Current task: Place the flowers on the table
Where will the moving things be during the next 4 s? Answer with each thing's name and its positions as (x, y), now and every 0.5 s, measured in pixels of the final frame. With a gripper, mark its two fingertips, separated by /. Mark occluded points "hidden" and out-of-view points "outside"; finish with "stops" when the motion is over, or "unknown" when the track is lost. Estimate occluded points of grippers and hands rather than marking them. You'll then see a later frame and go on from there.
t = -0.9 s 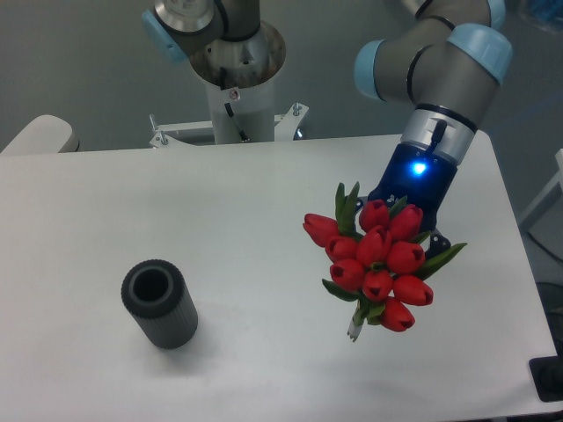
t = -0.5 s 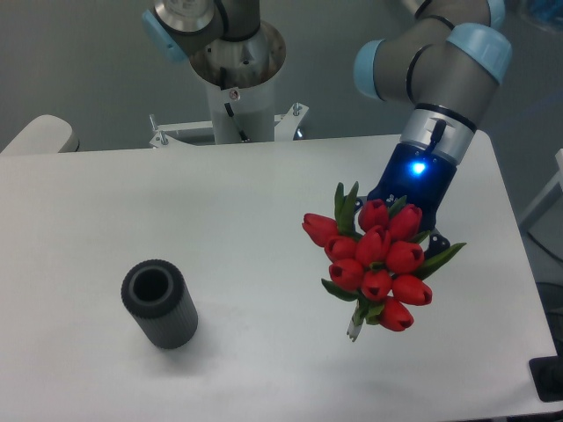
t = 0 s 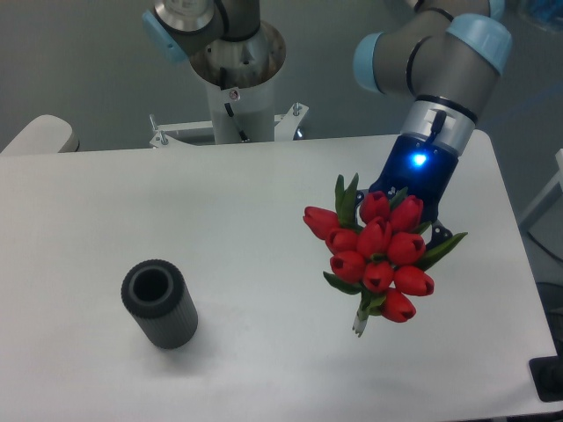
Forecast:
bouquet of red tulips: (376, 254) (376, 244) (343, 249) (328, 262) (318, 267) (315, 262) stops
gripper: (375, 291)/(352, 280) (381, 278)/(357, 269) (373, 244)/(352, 239) (349, 251)/(333, 245) (339, 268)/(326, 261) (332, 257)/(321, 249) (332, 251)/(321, 242) (347, 263)/(314, 236) (359, 291)/(321, 260)

